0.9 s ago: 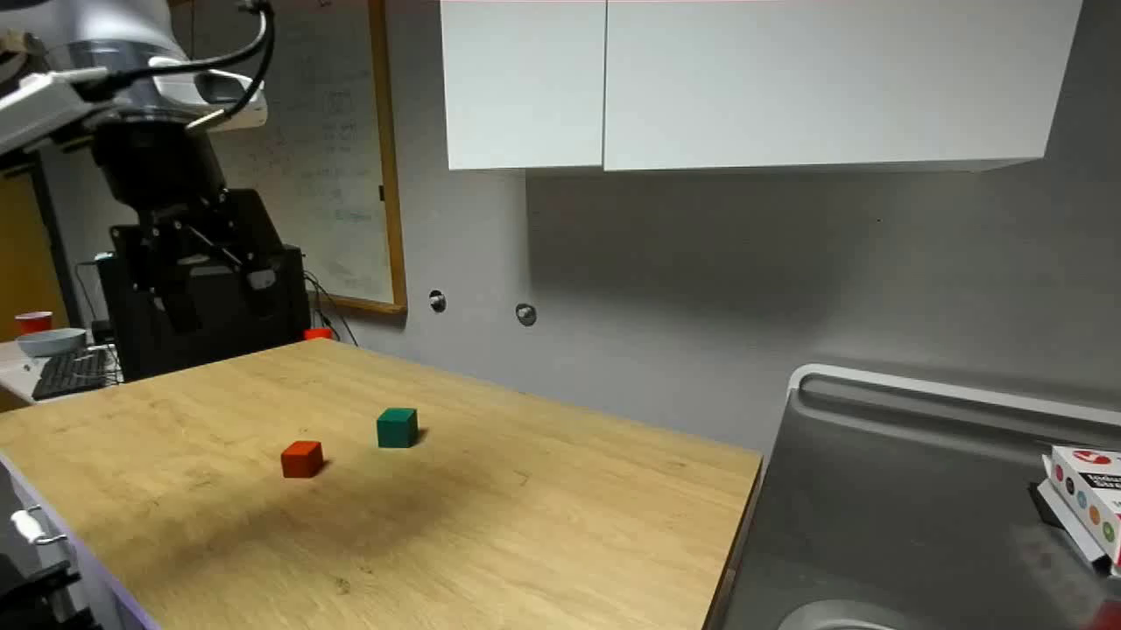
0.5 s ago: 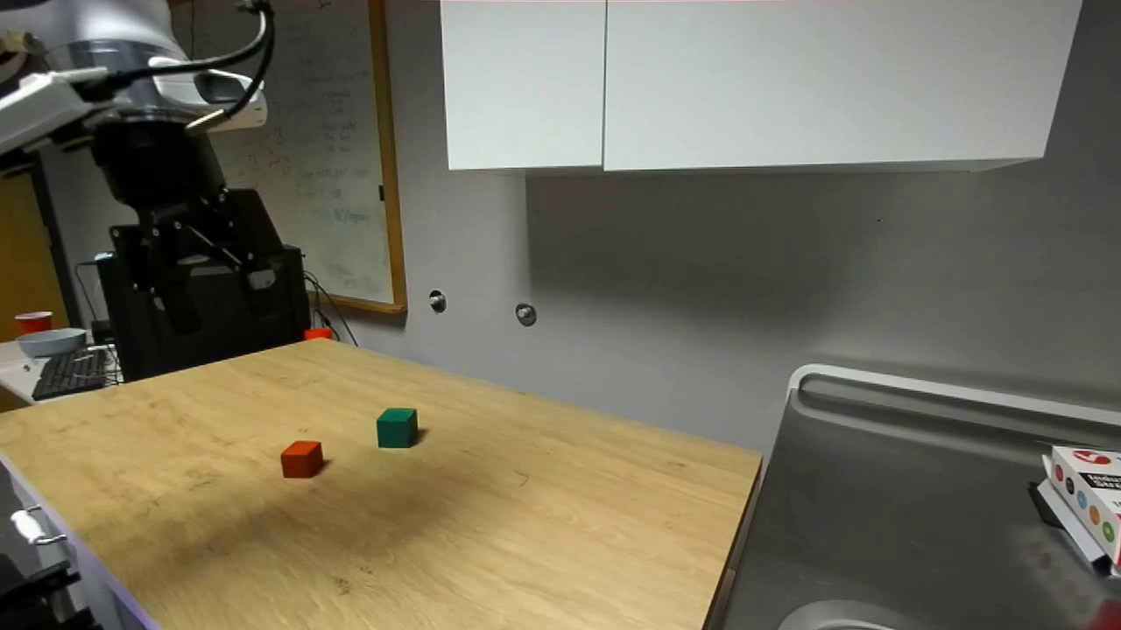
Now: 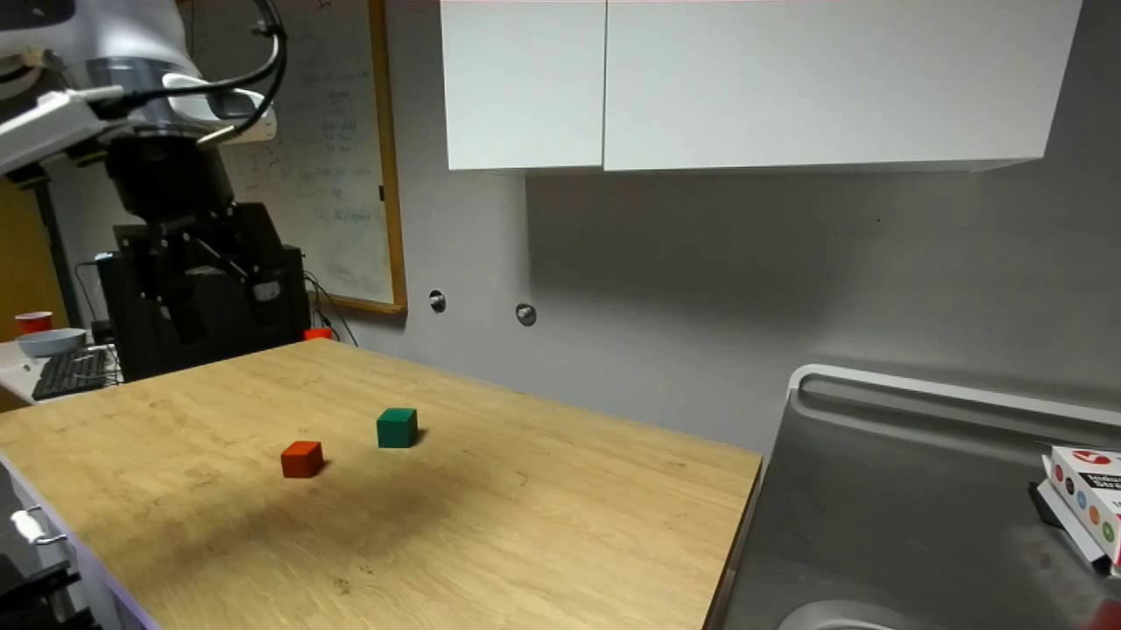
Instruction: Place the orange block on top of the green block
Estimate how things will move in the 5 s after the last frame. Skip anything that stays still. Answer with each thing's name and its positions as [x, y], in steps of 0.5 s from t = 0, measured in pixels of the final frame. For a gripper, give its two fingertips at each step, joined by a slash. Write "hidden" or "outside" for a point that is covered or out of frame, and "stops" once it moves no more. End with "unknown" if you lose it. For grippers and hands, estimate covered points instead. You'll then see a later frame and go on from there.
orange block: [301, 459] [301, 459] [301, 459] [301, 459] [303, 458] [318, 454] [349, 411] [372, 376] [383, 379] [392, 392] [400, 404]
gripper: [268, 329]/[196, 344] [310, 361]/[242, 368] [325, 390]/[261, 391] [331, 445]/[269, 440] [332, 467]/[280, 461] [334, 466]/[306, 463] [365, 421]/[338, 420] [390, 378]/[364, 378] [400, 394]/[375, 393] [417, 412]/[393, 410] [426, 415]/[386, 411]

